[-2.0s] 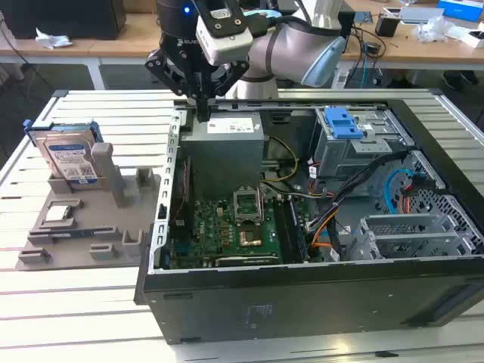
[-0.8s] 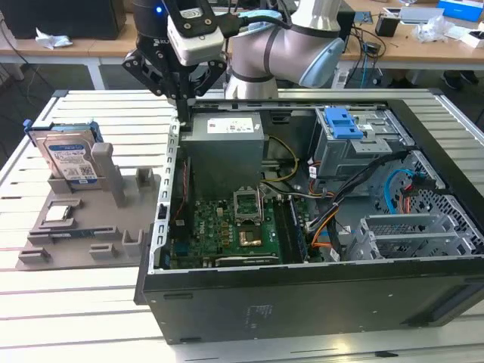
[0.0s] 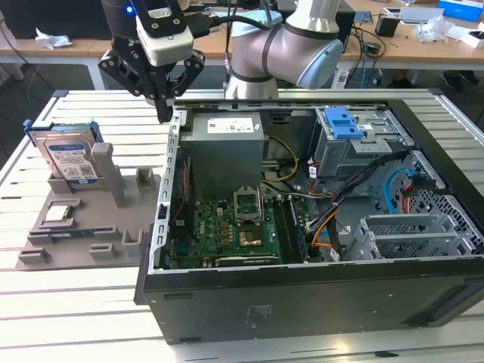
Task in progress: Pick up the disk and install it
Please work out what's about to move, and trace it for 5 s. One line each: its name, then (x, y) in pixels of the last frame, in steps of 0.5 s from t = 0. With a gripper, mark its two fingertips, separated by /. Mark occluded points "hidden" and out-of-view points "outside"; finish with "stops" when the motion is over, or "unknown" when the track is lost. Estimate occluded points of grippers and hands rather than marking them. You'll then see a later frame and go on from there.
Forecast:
black robot gripper: (163, 122)/(168, 121) (149, 123)/(155, 121) (140, 123)/(146, 121) (131, 123)/(137, 121) (123, 123)/(129, 121) (116, 123)/(122, 121) (108, 123)/(114, 121) (100, 123)/(106, 121) (89, 123)/(95, 121) (79, 123)/(85, 121) (69, 123)/(75, 121)

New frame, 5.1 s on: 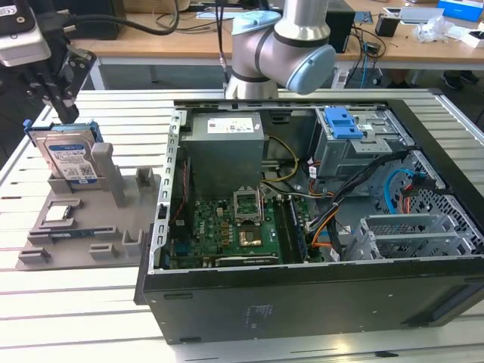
black robot gripper: (67, 123)/(73, 121) (53, 122)/(59, 120) (38, 122)/(44, 120) (25, 122)/(31, 120) (21, 122)/(27, 120) stops

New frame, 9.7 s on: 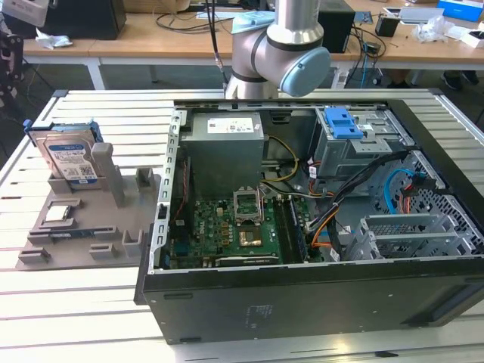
black robot gripper: (20, 123)/(23, 119) (20, 123)/(22, 119) (20, 123)/(22, 119) (20, 123)/(22, 119) (21, 122)/(23, 118) (23, 120)/(25, 116) (26, 117)/(28, 113) (30, 119)/(33, 115) stops

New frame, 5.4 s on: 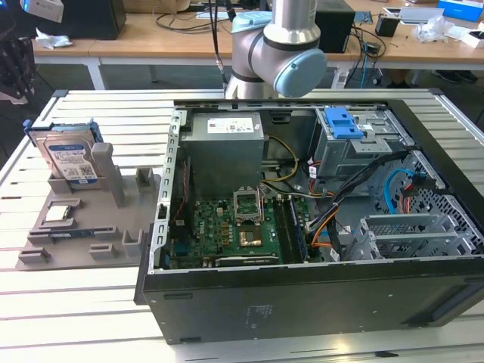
black robot gripper: (32, 118)/(36, 113) (30, 121)/(38, 109) (27, 123)/(41, 106) (29, 126)/(44, 106) (33, 129)/(47, 109) (36, 133)/(50, 113) (41, 137)/(53, 118) (43, 142)/(55, 124) (45, 146)/(57, 128) (45, 148)/(57, 130) (47, 151)/(59, 134)

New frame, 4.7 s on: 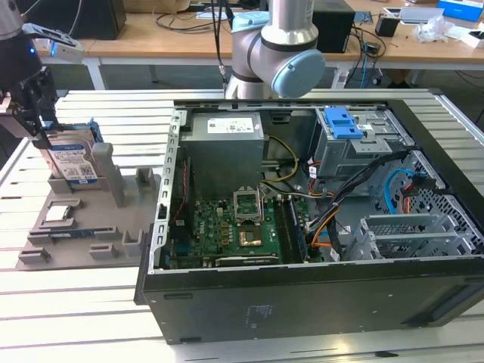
hard drive in blue caddy: (70, 155) (70, 155) (70, 155) (70, 155) (70, 155) (70, 155) (70, 154) (70, 154) (69, 152) (66, 145) (63, 137)
black robot gripper: (45, 149)/(57, 131) (48, 153)/(60, 136) (50, 154)/(60, 139) (51, 154)/(60, 141) (51, 153)/(59, 142) (52, 153)/(59, 143) (53, 152)/(58, 143) (53, 152)/(58, 144) (52, 149)/(57, 141) (48, 142)/(53, 134) (43, 133)/(48, 125)

